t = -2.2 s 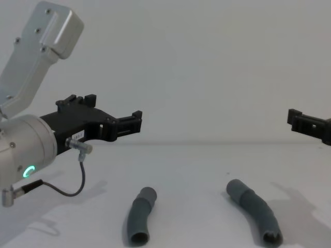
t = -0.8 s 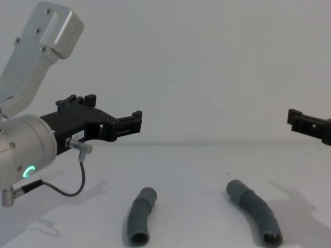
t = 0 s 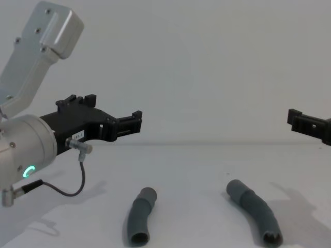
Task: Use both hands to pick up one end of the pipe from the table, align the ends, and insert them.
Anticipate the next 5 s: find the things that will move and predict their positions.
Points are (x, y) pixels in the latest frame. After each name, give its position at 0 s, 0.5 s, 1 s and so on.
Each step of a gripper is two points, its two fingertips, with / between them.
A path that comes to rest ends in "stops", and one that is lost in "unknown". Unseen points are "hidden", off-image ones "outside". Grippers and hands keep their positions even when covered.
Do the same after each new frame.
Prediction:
robot's right gripper: (291, 113)/outside (291, 113)/outside (285, 109)/(330, 103) (262, 129)/(308, 121) (237, 157)/(283, 146) (226, 180)/(272, 167) (225, 200)/(271, 185) (227, 207)/(272, 192) (227, 209)/(272, 193) (230, 211)/(275, 196) (232, 210)/(272, 195)

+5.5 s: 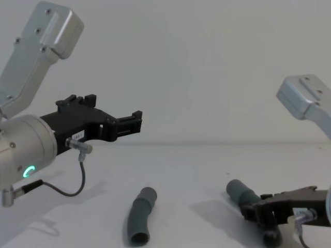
robot's left gripper: (96, 99)/(139, 116) (96, 99)/(139, 116) (96, 99)/(139, 116) (95, 98)/(138, 115) (86, 90)/(130, 106) (79, 111)/(124, 125) (94, 148)/(140, 159) (107, 167)/(154, 179) (104, 181)/(150, 196) (110, 187)/(157, 199) (108, 191)/(155, 203)
robot's right gripper: (243, 206)/(262, 199) (249, 204)/(258, 200) stops

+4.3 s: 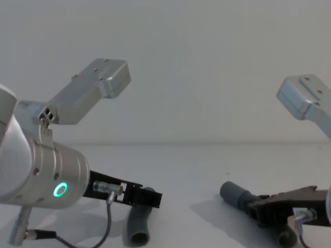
gray hose with white connector: (141, 213) (141, 213) (138, 212) (134, 211) (130, 209) (125, 207) (121, 205) (118, 204) (118, 204) (110, 196) (94, 168)
robot's left gripper: (107, 186)/(154, 199) (111, 190)/(158, 201) (106, 191)/(152, 204) (102, 196)/(148, 209) (100, 193)/(146, 205) (106, 193)/(140, 202) (115, 194)/(130, 198) (116, 195)/(128, 198) (116, 195)/(128, 198) (113, 193)/(126, 196) (75, 159)/(87, 161)

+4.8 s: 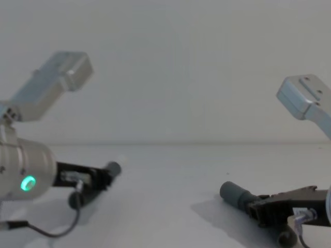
gray hose with white connector: (97, 184) (88, 145) (79, 105) (69, 66) (101, 51) (130, 46) (152, 60) (165, 78) (167, 88) (164, 91) (163, 92)
gray hose with gray socket: (259, 211) (264, 201) (270, 190) (275, 180) (287, 152) (304, 125) (322, 106) (327, 112) (328, 132) (327, 119) (320, 92)
robot's left gripper: (94, 176)/(107, 178) (46, 127)/(59, 129) (41, 88)/(53, 90) (66, 57)/(77, 61) (99, 36)/(108, 42) (132, 32)/(139, 41) (157, 43)/(161, 56) (173, 63)/(174, 80) (176, 72)/(176, 90) (175, 76)/(174, 94) (174, 77)/(174, 95)
robot's right gripper: (249, 204)/(258, 201) (249, 204)/(258, 201) (254, 197)/(263, 192) (261, 175)/(269, 168) (273, 151)/(279, 141) (295, 125)/(299, 114) (330, 108)/outside outside outside outside (315, 98)/(316, 83)

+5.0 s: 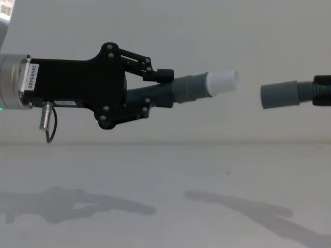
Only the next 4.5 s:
gray hose with gray socket: (320, 92) (318, 87) (321, 75) (320, 71) (317, 72) (310, 73) (303, 72) (299, 73) (296, 73) (295, 73)
robot's right gripper: (315, 98)/(316, 83) (312, 94)/(311, 78) (317, 79)/(317, 61) (315, 77)/(315, 60) (310, 80)/(310, 62) (304, 78)/(304, 61) (294, 78)/(294, 61) (288, 79)/(288, 62) (285, 80)/(286, 63) (285, 80)/(285, 63)

